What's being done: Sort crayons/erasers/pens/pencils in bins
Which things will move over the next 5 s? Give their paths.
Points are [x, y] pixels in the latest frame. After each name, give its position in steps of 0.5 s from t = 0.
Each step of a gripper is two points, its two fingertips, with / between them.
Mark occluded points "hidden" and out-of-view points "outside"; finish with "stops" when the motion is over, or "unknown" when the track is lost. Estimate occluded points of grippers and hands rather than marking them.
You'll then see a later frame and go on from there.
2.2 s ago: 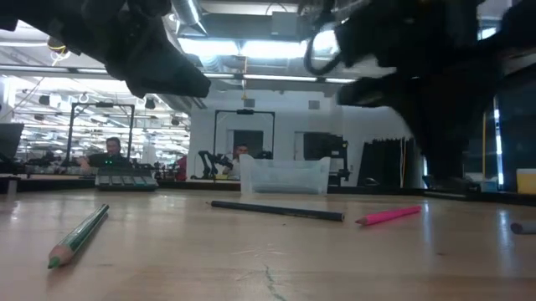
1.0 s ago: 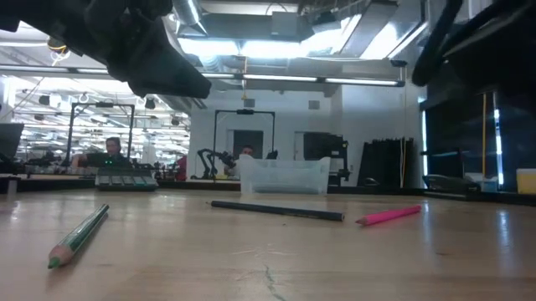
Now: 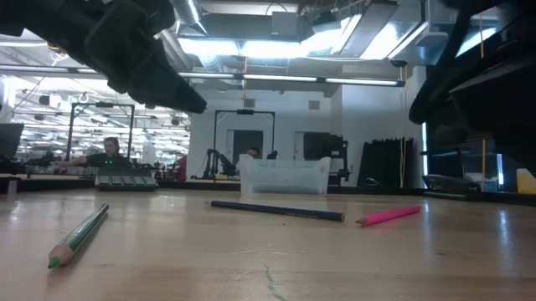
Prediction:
robot's left gripper: [204, 110]/[205, 107] [199, 118]/[199, 116] [206, 89]/[202, 84] [219, 50]/[212, 42] outside outside outside [248, 8]/[248, 7] [162, 28]/[162, 26] outside outside
robot's right gripper: outside outside outside [341, 44]/[335, 48] outside outside outside outside outside outside outside

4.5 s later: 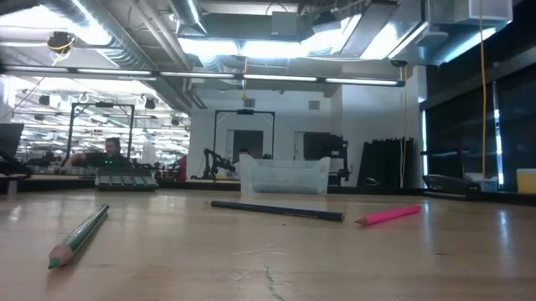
robot's left gripper: outside outside outside outside outside outside [59, 108]/[52, 104] [185, 94]/[182, 94] [196, 107]/[193, 110] [199, 139]/[191, 140] [240, 138]/[233, 138]
robot's right gripper: outside outside outside outside/[212, 1] outside/[215, 9] [276, 109]/[281, 108] [344, 150]/[345, 151] [424, 198]/[414, 200] [365, 154]/[363, 156] [327, 158]/[324, 160] [388, 204]/[371, 200]

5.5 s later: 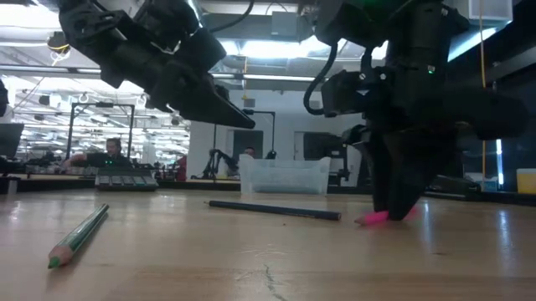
pink pencil: [388, 216] [378, 214] [353, 213] [358, 190] [374, 145] hidden hidden hidden hidden hidden hidden
dark blue pencil: [274, 210] [260, 207] [260, 207] [260, 207] [260, 207] [260, 207] [260, 207] [260, 207] [260, 207] [254, 207] [249, 208]
robot's left gripper: [253, 126]/[249, 126] [253, 127]/[251, 129] [252, 128]/[250, 130] [260, 112]/[256, 111] [270, 87]/[260, 83] [271, 95]/[262, 90] [273, 76]/[268, 68] [241, 65]/[236, 55] [218, 79]/[214, 67] [179, 129]/[179, 119] [163, 121]/[165, 107]
robot's right gripper: [400, 233]/[386, 228] [362, 226]/[360, 225] [340, 221]/[337, 219] [343, 222]/[341, 221] [377, 112]/[376, 114] outside outside [435, 56]/[447, 62] [285, 137]/[295, 144] [255, 214]/[265, 211] [249, 198]/[254, 196]

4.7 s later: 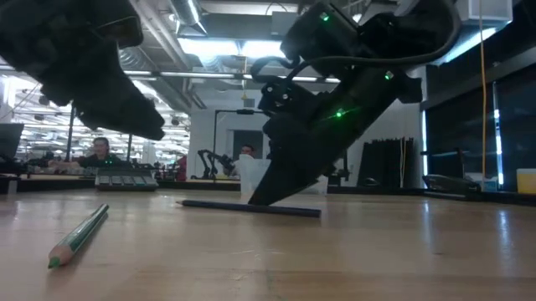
dark blue pencil: [249, 208] [249, 208] [249, 208] [252, 205] [273, 202] [286, 200] [286, 200] [286, 200] [285, 200] [289, 201] [352, 170]
robot's left gripper: [163, 136]/[163, 127] [168, 121]/[170, 105] [177, 122]/[177, 101] [183, 92]/[184, 66] [183, 125]/[187, 114] [183, 158]/[188, 158] [201, 161]/[206, 165] [211, 156]/[214, 164] [218, 170]/[219, 178] [243, 145]/[243, 151] [234, 147]/[236, 153]
robot's right gripper: [256, 222]/[264, 218] [239, 184]/[242, 186] [225, 221]/[228, 217] [233, 220]/[233, 219] [264, 191]/[264, 191] [299, 177]/[300, 176] [278, 201]/[281, 199] [287, 213]/[288, 212] [283, 198]/[285, 197] [304, 220]/[304, 219] [345, 184]/[346, 184]

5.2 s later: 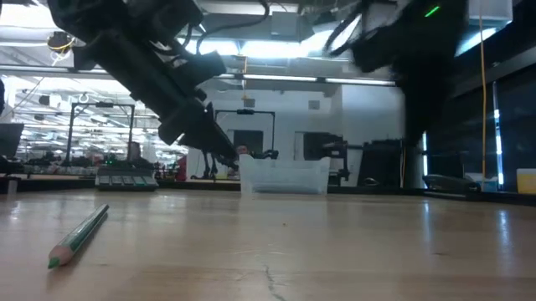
dark blue pencil: [392, 149] hidden [499, 240] [499, 240] [501, 237] hidden hidden hidden hidden hidden hidden
robot's left gripper: [232, 150]/[234, 156] [244, 138]/[248, 141] [244, 138]/[248, 141] [244, 139]/[248, 143] [244, 140]/[248, 143] [243, 140]/[247, 144] [243, 141]/[247, 144] [241, 144]/[244, 147] [235, 115]/[238, 118] [194, 56]/[195, 54] [177, 46]/[176, 44]
robot's right gripper: [406, 153]/[407, 153] outside outside outside outside outside outside outside [385, 90]/[389, 101] [185, 135]/[189, 139] [144, 186]/[130, 176]

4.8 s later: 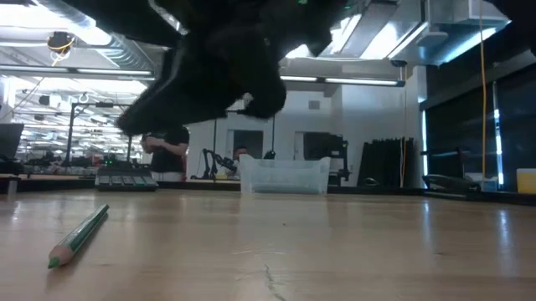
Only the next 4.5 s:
green pencil: [79, 236] [79, 236] [79, 236] [79, 236] [79, 236] [79, 236] [87, 235] [87, 235] [77, 236] [67, 237]
robot's left gripper: [186, 45]/[186, 44] [165, 50]/[165, 49] [159, 45]/[160, 43] [159, 45]/[160, 43] [159, 46]/[160, 43] [158, 46]/[160, 44] [160, 51]/[162, 50] [159, 59]/[161, 59] [159, 60]/[161, 60] [162, 71]/[164, 73]
robot's right gripper: [124, 130]/[121, 126] [124, 173]/[105, 159] [148, 210]/[123, 199] [105, 210]/[73, 195] [158, 227]/[144, 222] [50, 155]/[42, 147] [53, 178]/[54, 177] [191, 228]/[188, 225] [62, 166]/[64, 163] [55, 217]/[57, 215]

